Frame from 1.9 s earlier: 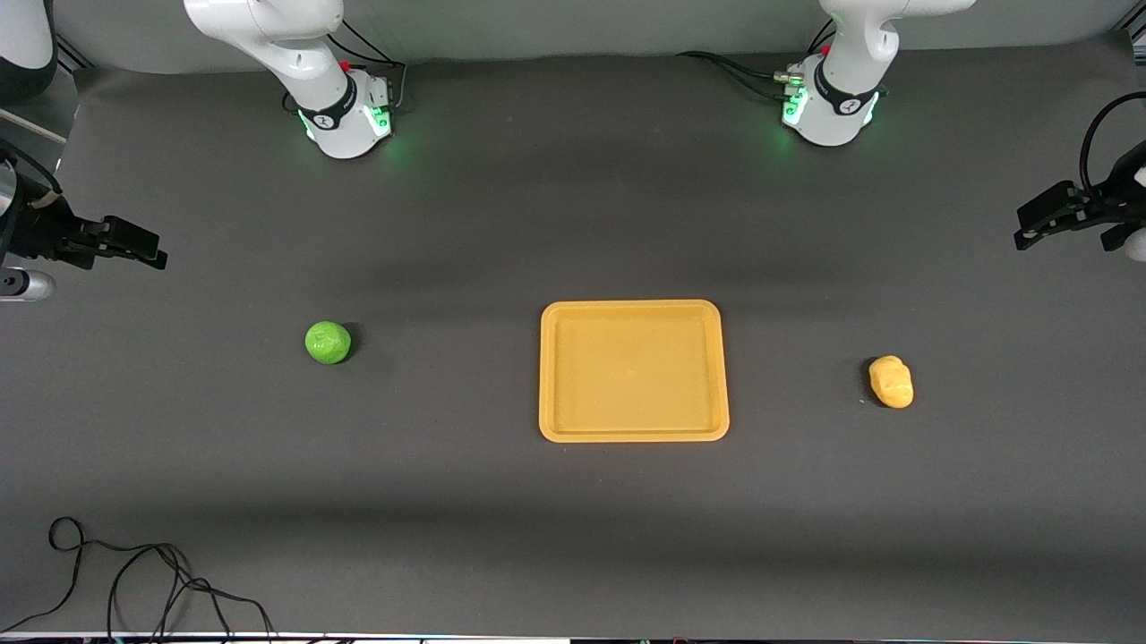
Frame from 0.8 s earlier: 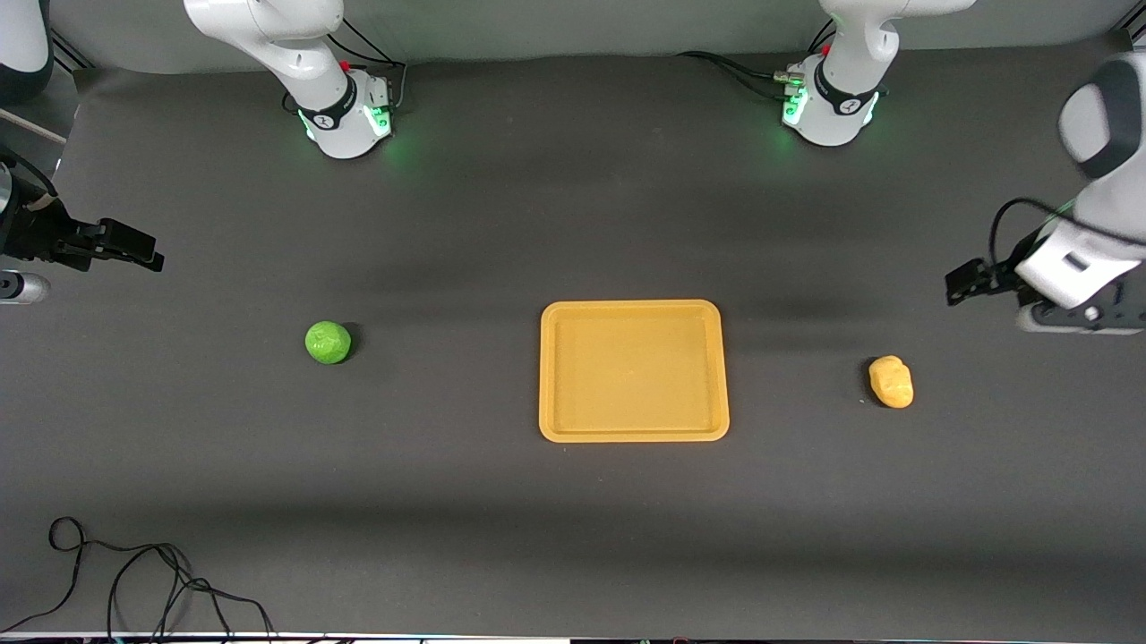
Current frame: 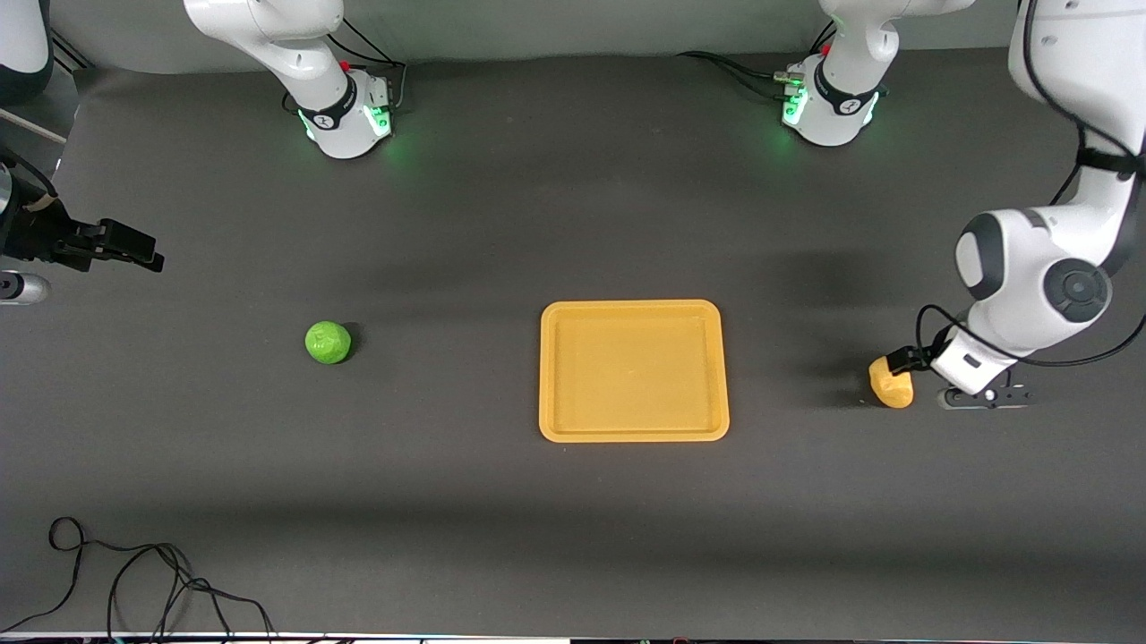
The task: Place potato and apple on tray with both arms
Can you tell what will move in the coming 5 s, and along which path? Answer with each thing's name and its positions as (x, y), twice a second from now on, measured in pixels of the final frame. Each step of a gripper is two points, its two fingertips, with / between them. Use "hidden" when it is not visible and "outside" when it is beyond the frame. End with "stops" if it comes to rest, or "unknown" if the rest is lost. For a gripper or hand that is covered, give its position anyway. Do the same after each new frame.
yellow potato: (890, 381) (890, 381) (899, 387) (888, 350) (784, 321) hidden hidden hidden hidden (695, 338) (695, 338)
robot's left gripper: (896, 370)/(948, 368) (873, 386)/(920, 382) (881, 393)/(914, 390) (879, 356)/(918, 354) (761, 321)/(800, 320) (690, 335)/(724, 334) (679, 341)/(712, 340) (674, 348)/(723, 346) (774, 348)/(834, 343) (918, 304)/(987, 302) (967, 261)/(1044, 260)
robot's right gripper: (92, 265)/(158, 265) (92, 265)/(158, 265) (92, 265)/(158, 265) (92, 265)/(158, 265) (91, 265)/(158, 266) (91, 266)/(158, 266) (93, 266)/(160, 267) (109, 270)/(177, 267) (160, 278)/(228, 270) (201, 311)/(260, 305) (268, 338)/(319, 333)

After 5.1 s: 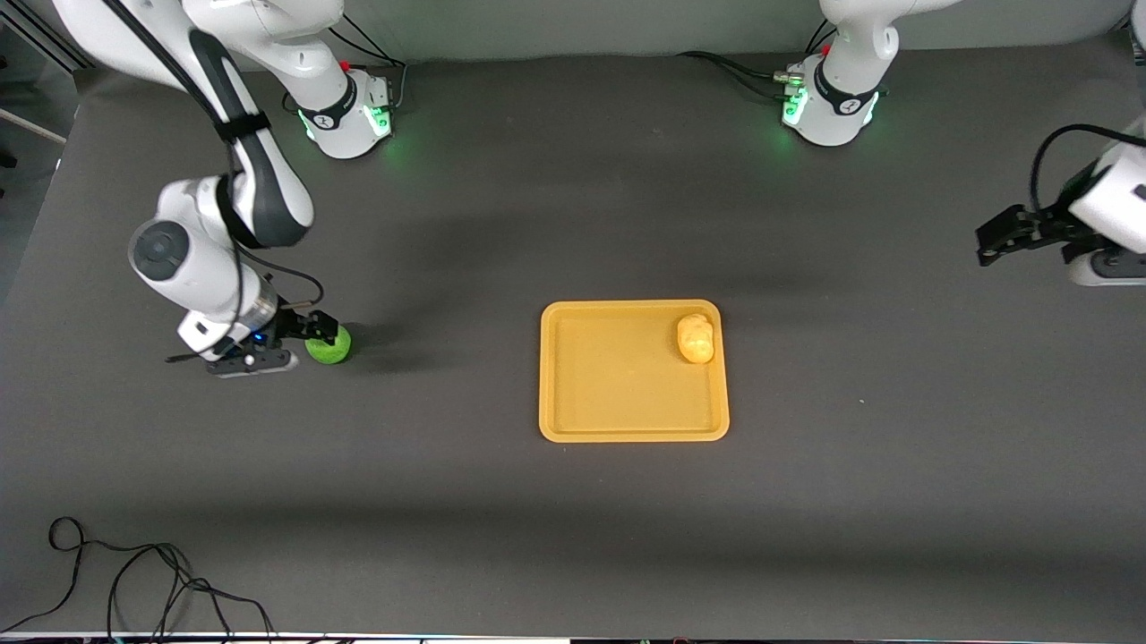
green apple: (328, 342) (328, 342) (330, 339) (282, 324) (246, 310) (354, 310) (520, 295) (613, 293) (632, 324) (630, 340) (627, 347)
robot's left gripper: (982, 259)/(1061, 257) (1000, 255)/(1078, 252) stops
robot's right gripper: (280, 346)/(329, 340) (304, 351)/(349, 344) (311, 347)/(349, 341) (305, 345)/(340, 339) (207, 313)/(253, 305) (263, 315)/(316, 308) (494, 300)/(543, 297) (593, 292)/(637, 287) (608, 331)/(646, 326) (607, 347)/(642, 341) (605, 355)/(640, 350)

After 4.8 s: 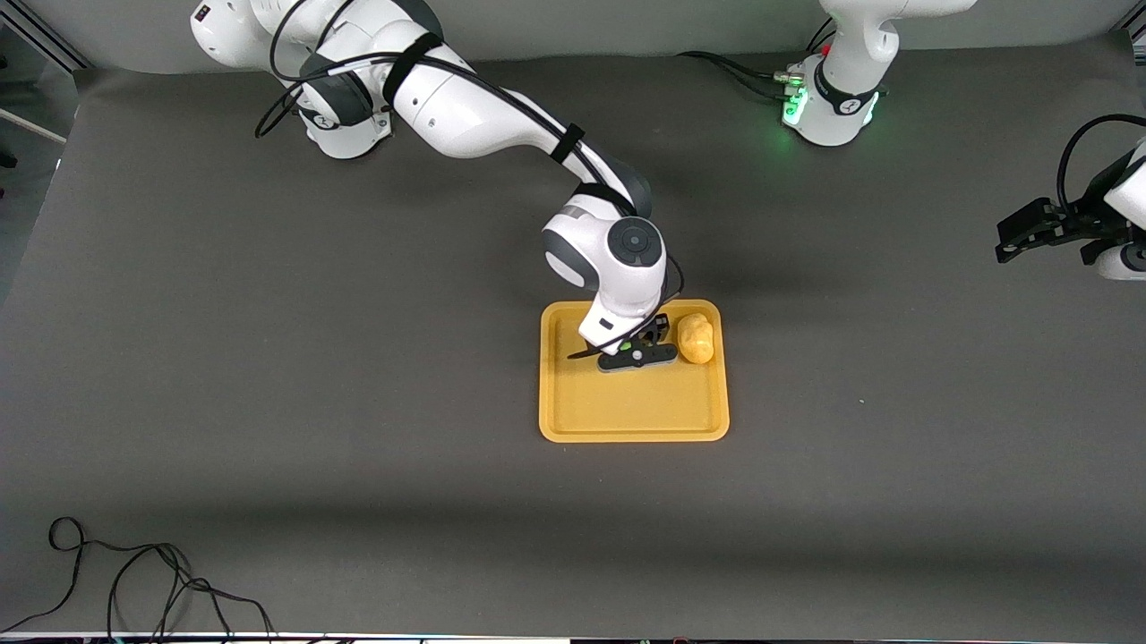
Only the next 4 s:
robot's right gripper: (605, 353)/(640, 348) (605, 356)/(640, 350) (598, 360)/(645, 353) (582, 337)/(636, 333) (442, 312)/(511, 308) (210, 286)/(285, 282) (71, 273)/(144, 270) (61, 273)/(133, 271) (74, 271)/(143, 269)

